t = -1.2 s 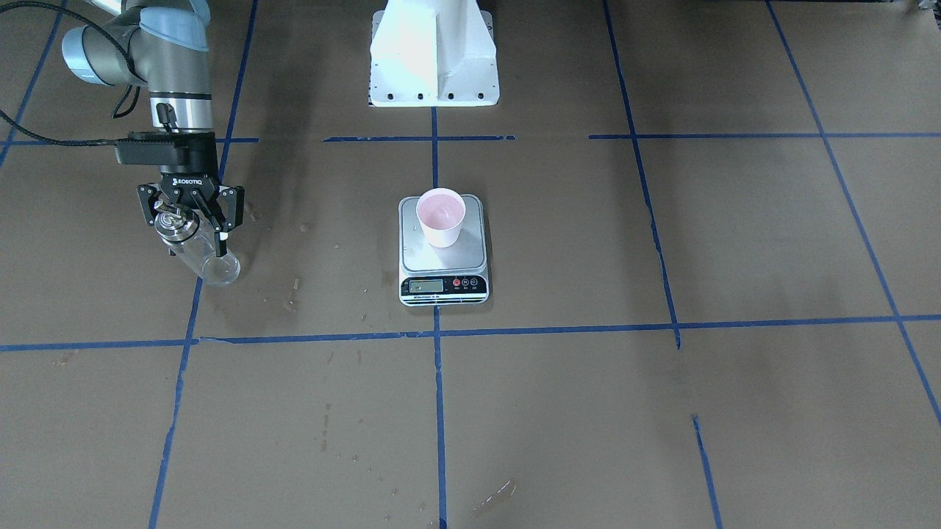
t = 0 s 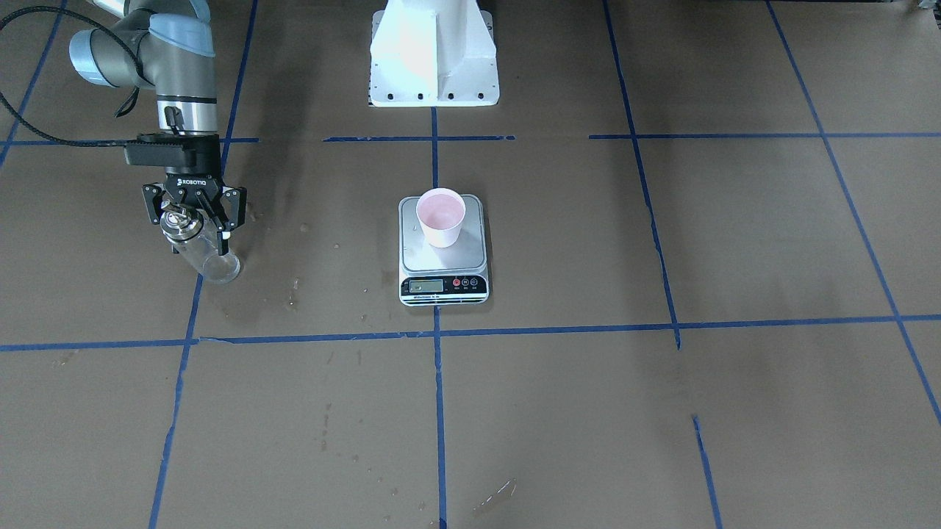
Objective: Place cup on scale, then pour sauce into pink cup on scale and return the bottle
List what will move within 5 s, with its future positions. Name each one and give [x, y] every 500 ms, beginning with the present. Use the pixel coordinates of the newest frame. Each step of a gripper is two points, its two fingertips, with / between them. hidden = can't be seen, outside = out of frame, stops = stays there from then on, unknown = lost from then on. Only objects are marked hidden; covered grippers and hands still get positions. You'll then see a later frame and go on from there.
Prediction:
gripper: [175, 250]/[223, 250] [171, 249]/[227, 248] [169, 246]/[230, 245] [167, 240]/[234, 240] [165, 233]/[237, 234] [162, 221]/[232, 222] [135, 212]/[202, 211] [85, 210]/[155, 207] [37, 207]/[109, 203] outside outside

